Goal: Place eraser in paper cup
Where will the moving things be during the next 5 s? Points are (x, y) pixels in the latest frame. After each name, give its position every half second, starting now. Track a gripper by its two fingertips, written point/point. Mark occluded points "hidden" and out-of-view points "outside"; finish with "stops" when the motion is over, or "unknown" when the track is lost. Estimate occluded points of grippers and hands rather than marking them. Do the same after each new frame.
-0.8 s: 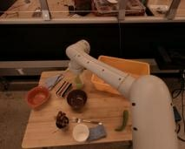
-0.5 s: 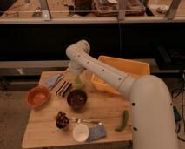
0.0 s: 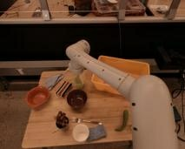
striped eraser: (64, 89) (64, 89) (64, 89) (64, 89) (64, 89) (64, 89) (64, 89) (64, 89) (64, 89) (64, 89) (63, 85)
robot's right gripper: (82, 83)/(67, 73) (82, 83)/(67, 73) (82, 83)/(67, 73) (82, 83)/(67, 73) (76, 84)/(60, 75) (71, 85)/(54, 78) (70, 89)/(54, 83) (71, 90)/(55, 84) (71, 91)/(57, 86) (68, 91)/(60, 88) (68, 89)/(60, 86)

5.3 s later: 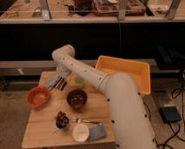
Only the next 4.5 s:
striped eraser: (62, 82) (63, 80) (71, 97) (82, 111) (81, 119) (81, 124) (80, 129) (79, 133) (79, 135) (79, 136)
robot's right gripper: (68, 85)/(59, 81) (69, 80)/(59, 77) (78, 94)/(66, 91) (89, 106)/(76, 104) (88, 116)/(75, 114) (89, 120)/(75, 118) (88, 123)/(74, 122) (87, 129)/(73, 128) (87, 130)/(72, 129) (92, 131)/(68, 129)

